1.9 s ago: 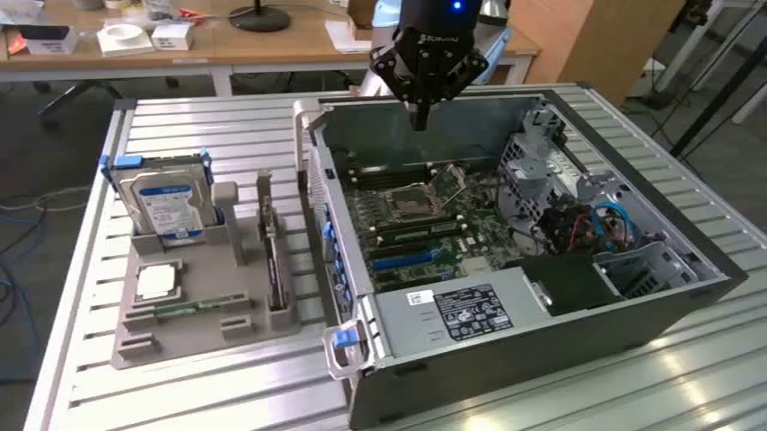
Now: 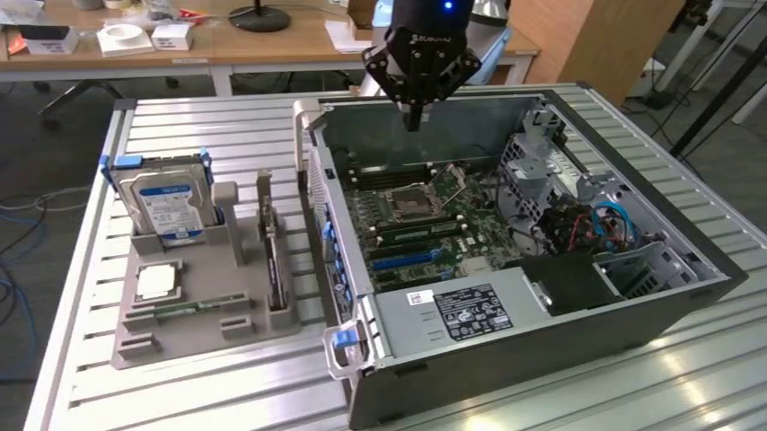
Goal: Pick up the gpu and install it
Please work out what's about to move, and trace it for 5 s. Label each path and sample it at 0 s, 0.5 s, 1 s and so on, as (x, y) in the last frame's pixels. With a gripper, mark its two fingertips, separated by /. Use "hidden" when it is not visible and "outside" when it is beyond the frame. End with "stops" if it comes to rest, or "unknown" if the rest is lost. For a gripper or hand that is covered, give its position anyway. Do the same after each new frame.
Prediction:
gripper: (412, 127)/(412, 127) (399, 129)/(399, 129) (387, 130)/(387, 130) (375, 131)/(375, 131) (362, 132)/(362, 132) (348, 134)/(347, 134) (334, 135)/(334, 135) (320, 137)/(320, 137) (307, 138)/(307, 138) (295, 140)/(294, 140) (282, 141)/(282, 141)

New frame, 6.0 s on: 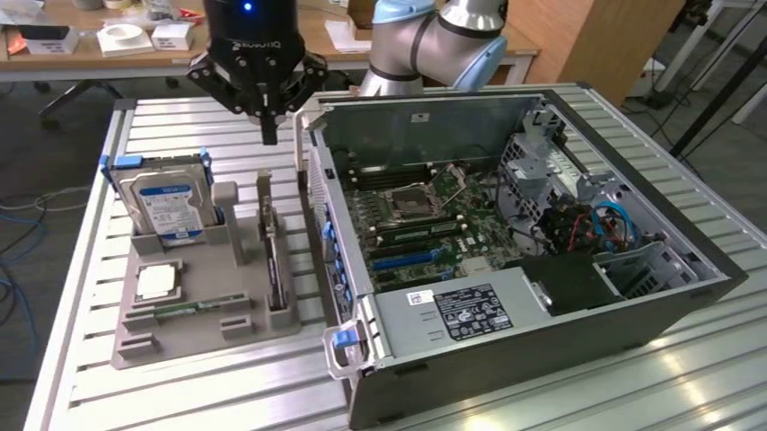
gripper: (273, 142)/(273, 142) (268, 147)/(268, 147) (261, 154)/(261, 154) (261, 159)/(261, 159) (262, 163)/(262, 163) (262, 164)/(262, 164) (262, 164)/(262, 164) (262, 164)/(262, 164) (270, 163)/(254, 164) (277, 162)/(246, 164) (278, 166)/(247, 168)

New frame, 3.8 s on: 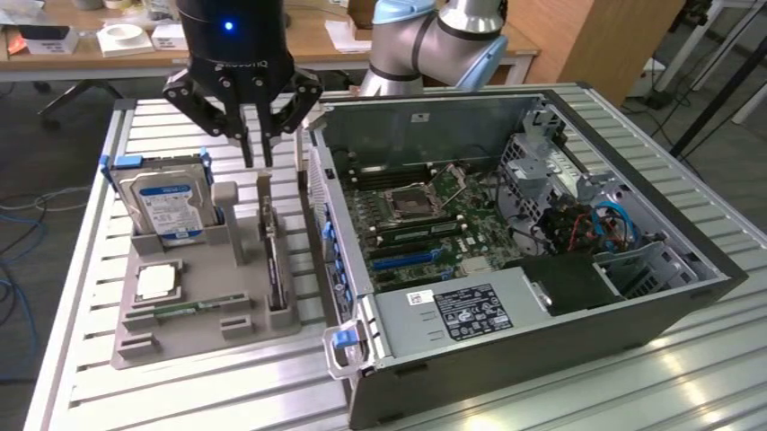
gripper: (267, 163)/(257, 164) (276, 163)/(248, 164) (278, 164)/(246, 166) (279, 170)/(248, 172) (279, 173)/(248, 175) (279, 176)/(248, 178) (280, 178)/(249, 180) (280, 183)/(249, 185) (281, 187)/(250, 189) stops

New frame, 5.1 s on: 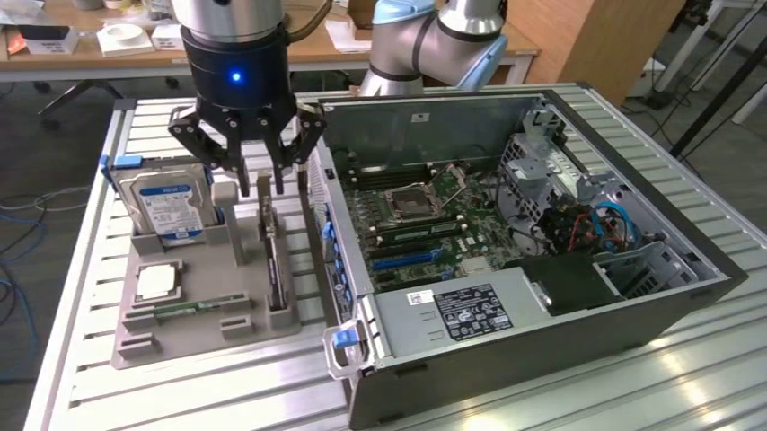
gripper: (281, 191)/(251, 193) (282, 196)/(252, 198) (282, 200)/(253, 202) (283, 204)/(253, 206) (283, 207)/(254, 210) (283, 211)/(255, 213) (284, 215)/(255, 217) (284, 219)/(256, 221) (285, 222)/(257, 225) stops

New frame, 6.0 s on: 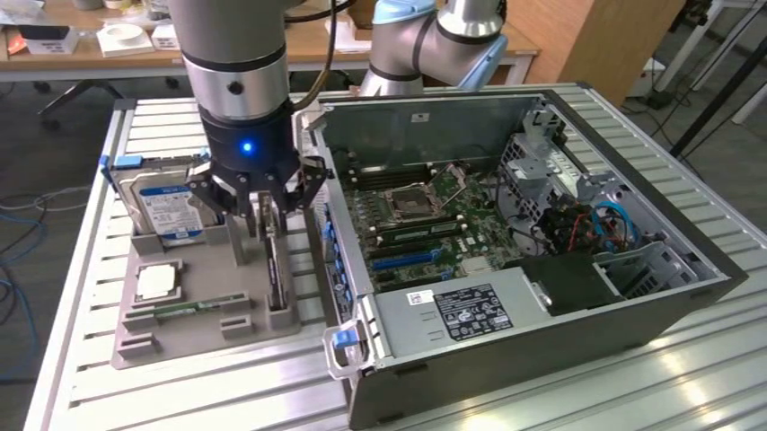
gripper: (286, 231)/(258, 233) (286, 235)/(259, 237) (287, 239)/(260, 241) (287, 242)/(260, 245) (287, 245)/(261, 248) (288, 246)/(261, 249) (288, 248)/(261, 250) (288, 251)/(262, 254) stops

